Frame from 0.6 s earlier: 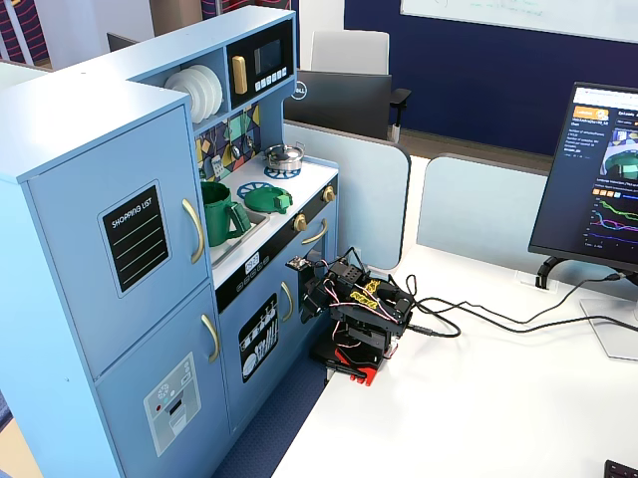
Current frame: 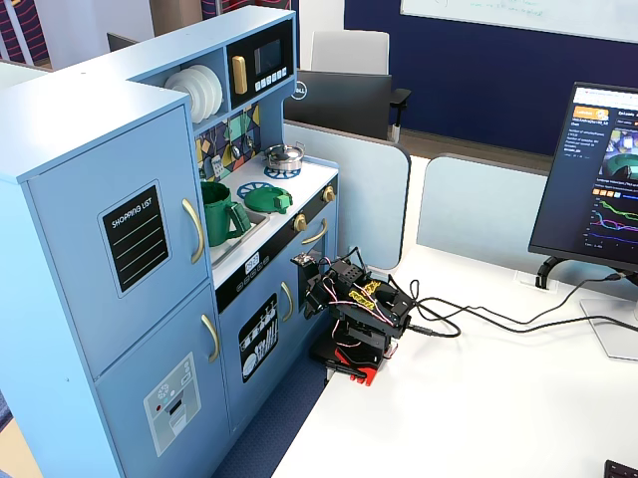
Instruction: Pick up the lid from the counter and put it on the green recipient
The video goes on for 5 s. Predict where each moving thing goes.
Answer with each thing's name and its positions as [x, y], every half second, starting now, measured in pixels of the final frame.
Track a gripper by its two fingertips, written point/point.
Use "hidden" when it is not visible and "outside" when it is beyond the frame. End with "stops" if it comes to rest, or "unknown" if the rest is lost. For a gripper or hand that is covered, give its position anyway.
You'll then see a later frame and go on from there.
green lid: [267, 199] [267, 199] [267, 199] [267, 199] [266, 197] [240, 168] [215, 175] [210, 183] [210, 185] [211, 191] [211, 192]
black robot gripper: [305, 319]/[307, 317] [290, 265]/[293, 263] [275, 211]/[278, 209] [264, 206]/[283, 196] [274, 201]/[281, 196] [250, 173]/[258, 167] [226, 178]/[235, 172] [221, 184]/[229, 178] [221, 186]/[229, 179] [220, 192]/[232, 180] [234, 206]/[249, 193]

